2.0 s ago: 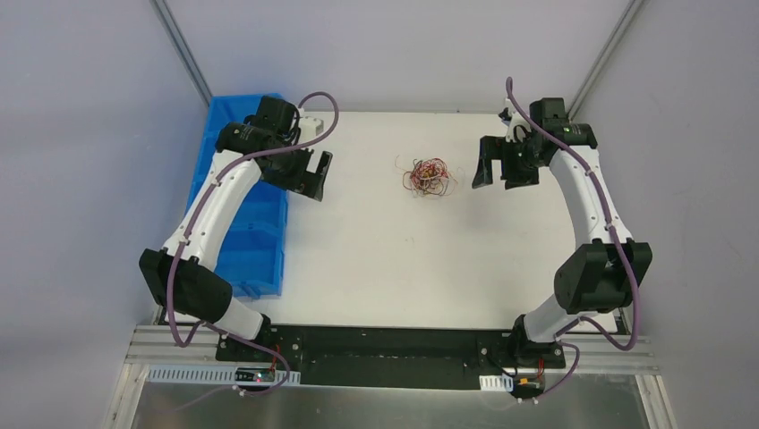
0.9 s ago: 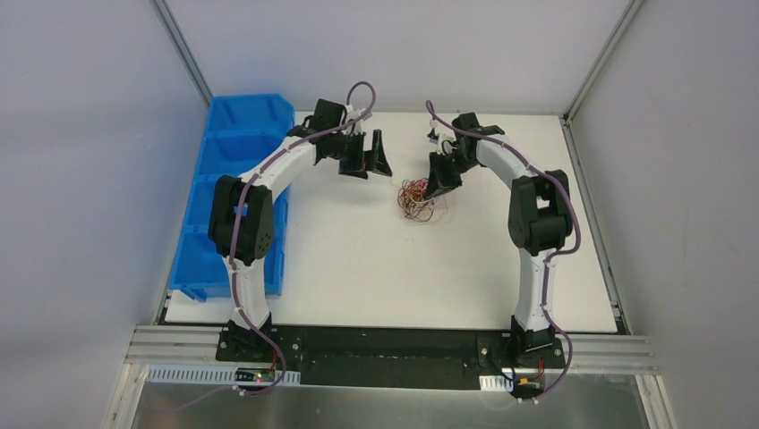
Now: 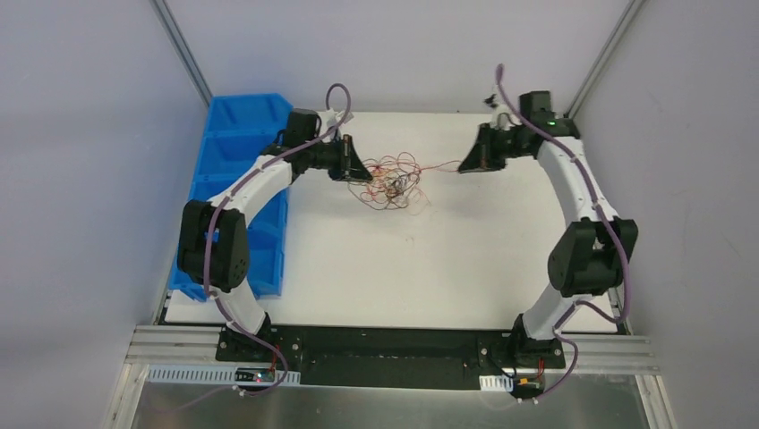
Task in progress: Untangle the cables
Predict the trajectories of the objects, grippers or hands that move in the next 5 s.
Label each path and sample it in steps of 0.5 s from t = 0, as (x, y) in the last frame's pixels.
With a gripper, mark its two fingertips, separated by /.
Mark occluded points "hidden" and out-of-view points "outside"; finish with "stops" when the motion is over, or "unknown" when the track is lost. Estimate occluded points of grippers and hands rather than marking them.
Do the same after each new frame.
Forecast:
tangled cable bundle: (390, 182) (376, 166) (399, 168) (403, 211) (389, 212) (343, 154) (319, 67) (325, 72) (323, 173) (321, 220) (318, 220)
red cable: (403, 177) (434, 165) (430, 180) (425, 213) (430, 217) (450, 184) (466, 197) (488, 219) (499, 181) (541, 106) (583, 104)
red cable: (387, 180) (376, 157) (401, 161) (409, 207) (399, 209) (361, 155) (345, 105) (364, 138) (371, 185) (376, 202) (394, 205)
white cable: (395, 185) (378, 158) (398, 163) (402, 209) (388, 210) (349, 150) (326, 66) (331, 67) (334, 167) (335, 213) (334, 211)
robot's left gripper: (368, 177)/(369, 176) (352, 145)/(353, 145) (380, 165)/(391, 172) (373, 199)/(388, 206) (393, 218)/(394, 218) (327, 130)/(328, 130) (291, 20)/(292, 20) (313, 41)/(314, 42) (322, 190)/(324, 190) (309, 208)/(310, 208) (303, 208)/(304, 209)
robot's right gripper: (462, 169)/(462, 169) (533, 158)/(533, 158) (493, 176)/(519, 179) (444, 214)/(464, 217) (438, 223)/(439, 223) (537, 212)/(537, 212) (547, 242)/(547, 242) (546, 236)/(546, 236) (552, 169)/(552, 169) (640, 51)/(640, 51) (717, 24)/(717, 24)

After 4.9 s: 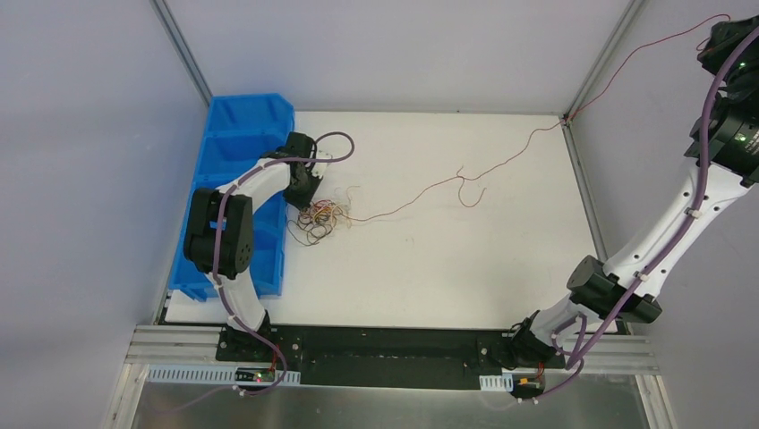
tangled cable bundle: (318, 220) (327, 220) (337, 220) stops
red cable: (587, 104) (531, 120) (466, 141) (450, 131) (456, 116) (486, 109) (488, 113) (465, 132) (450, 137) (438, 140) (432, 151)
red cable: (396, 204) (387, 211) (387, 216) (383, 216) (384, 215) (394, 209) (388, 197) (372, 222) (365, 233) stops
white cable: (333, 211) (344, 212) (358, 213) stops
robot's left gripper: (303, 209)/(305, 209) (321, 201)/(337, 208) (395, 116)/(412, 138) (415, 162)/(429, 181) (436, 166)/(444, 176) (469, 158)/(470, 158) (480, 86)/(480, 87) (467, 109)/(468, 109) (454, 144)/(455, 145) (447, 135)/(451, 142) (424, 125)/(441, 146)
robot's right gripper: (719, 24)/(719, 24) (594, 47)/(594, 47) (473, 110)/(473, 110) (467, 91)/(467, 91) (475, 70)/(475, 70) (512, 60)/(512, 60) (512, 108)/(512, 108) (484, 139)/(484, 139) (459, 115)/(460, 115) (445, 118)/(445, 118) (445, 117)/(445, 117)

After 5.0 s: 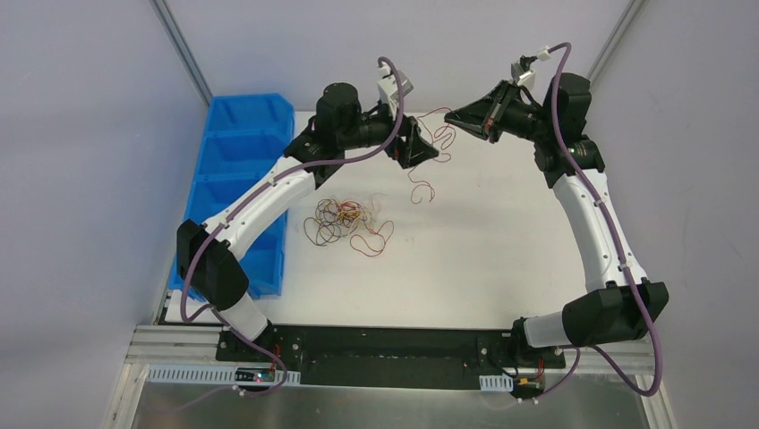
red cable: (432, 152) (431, 153) (432, 154) (435, 157) (428, 154) (419, 157) (421, 146) (402, 120) (341, 82) (255, 67) (237, 105)
robot's left gripper: (419, 127)/(438, 149) (412, 134)/(427, 154) (418, 111)/(426, 117) (408, 84)/(410, 87) (394, 108)/(410, 142) (408, 112)/(416, 128) (411, 110)/(413, 115) (403, 54)/(404, 55) (312, 24)/(313, 24) (233, 19)/(234, 19) (218, 68)/(220, 69)
robot's right gripper: (445, 117)/(445, 117) (444, 118)/(444, 118) (443, 122)/(443, 122) (447, 126)/(447, 126) (438, 122)/(438, 123) (433, 122)/(433, 122) (431, 114)/(431, 114) (405, 128)/(413, 133) (423, 123)/(441, 131) (438, 132)/(456, 141) (438, 141)/(457, 150)

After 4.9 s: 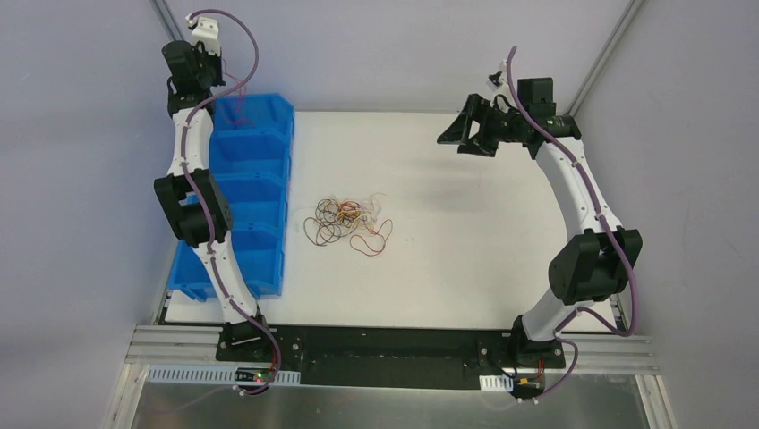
tangled cable bundle: (339, 220) (339, 220) (339, 220) (339, 220) (339, 220) (380, 221) (423, 222) (428, 216) (427, 216) (425, 211) (422, 207)
red cable: (237, 103) (238, 122) stops
red cable: (365, 233) (365, 233) (365, 233) (365, 233) (365, 233) (398, 201) (433, 167) (430, 163) (428, 160) (426, 172) (424, 184)
white cable: (359, 213) (359, 213) (359, 213) (359, 213) (359, 213) (396, 213) (435, 212) (421, 213) (415, 217) stops
robot's left gripper: (216, 61)/(217, 61) (206, 87)/(240, 94) (279, 149)/(305, 152) (364, 230)/(377, 245) (380, 235)/(393, 248) (418, 235)/(419, 236) (437, 139)/(438, 139) (434, 139)/(434, 140) (431, 137)/(431, 138) (370, 113)/(377, 117) (395, 171)/(404, 184)
robot's right gripper: (439, 140)/(457, 149) (424, 155)/(441, 164) (381, 192)/(397, 196) (398, 189)/(411, 195) (418, 181)/(430, 190) (429, 178)/(441, 188) (428, 170)/(441, 180) (453, 170)/(467, 170) (422, 185)/(432, 183) (426, 199)/(426, 199) (423, 178)/(423, 178)

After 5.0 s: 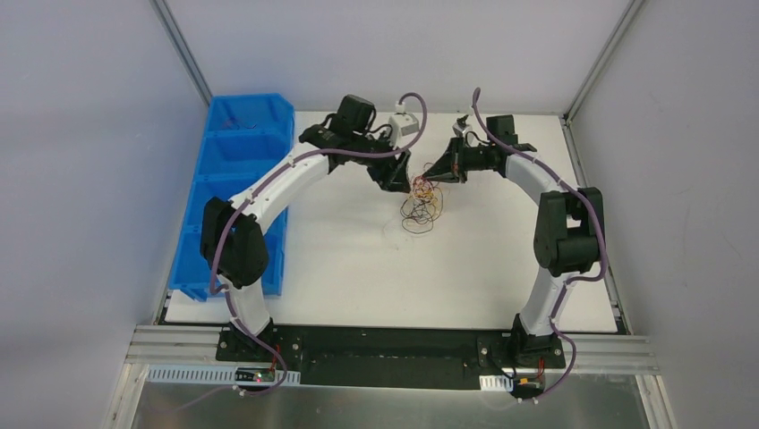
tangled cable bundle: (422, 206) (424, 208) (433, 210) (440, 200) (444, 207) (451, 209) (465, 213) (459, 209) (461, 212) (465, 215) (482, 222)
red cable: (423, 185) (429, 188) (438, 185) (441, 181) (443, 181) (440, 177) (447, 187) (443, 192) (447, 192) (447, 192) (437, 195)
white cable: (410, 216) (411, 215) (417, 211) (420, 165) (400, 126) (372, 106) (354, 121) (375, 188) (379, 208) (377, 209) (351, 212)
robot's left gripper: (401, 174)/(410, 187) (416, 180)/(423, 193) (411, 179)/(412, 180) (388, 119)/(389, 120) outside outside outside (328, 174)/(329, 175) (384, 185)/(398, 203) (401, 205)/(403, 206) (315, 185)/(316, 185)
robot's right gripper: (423, 177)/(423, 177) (423, 175)/(423, 175) (445, 170)/(445, 170) (451, 177)/(451, 177) (467, 198)/(467, 198) (480, 211)/(480, 211) (497, 204)/(497, 204) (474, 181)/(474, 181) (475, 190)/(476, 190) (480, 194)/(480, 194) (520, 200)/(520, 200)

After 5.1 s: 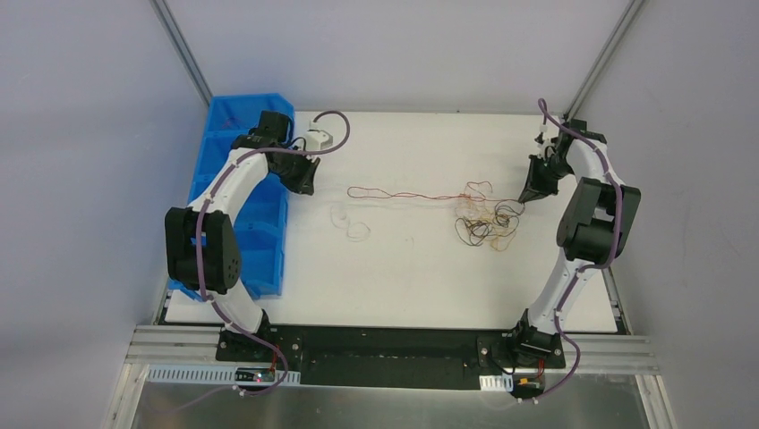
red cable: (433, 197) (450, 201) (459, 201) (464, 201) (464, 202) (466, 204) (455, 195) (414, 135) (411, 134) (422, 195) (427, 199)
white cable: (342, 213) (359, 210) (383, 210) (385, 213) (387, 216) (387, 217) (386, 195) (369, 75) (325, 58) (208, 73) (215, 135)
robot's left gripper: (312, 191)/(313, 191) (298, 198)/(299, 199) (351, 188)/(358, 195) (379, 183)/(392, 206) (403, 185)/(416, 205) (412, 198)/(421, 207) (417, 172)/(418, 172) (371, 41)/(372, 42) outside outside (203, 71)/(204, 71)
robot's right gripper: (521, 201)/(521, 201) (536, 201)/(536, 201) (517, 201)/(518, 202) (494, 194)/(513, 201) (453, 186)/(469, 192) (432, 193)/(444, 200) (440, 202)/(440, 202) (450, 199)/(450, 199) (474, 199)/(474, 199) (476, 201)/(476, 201) (474, 207)/(474, 207)

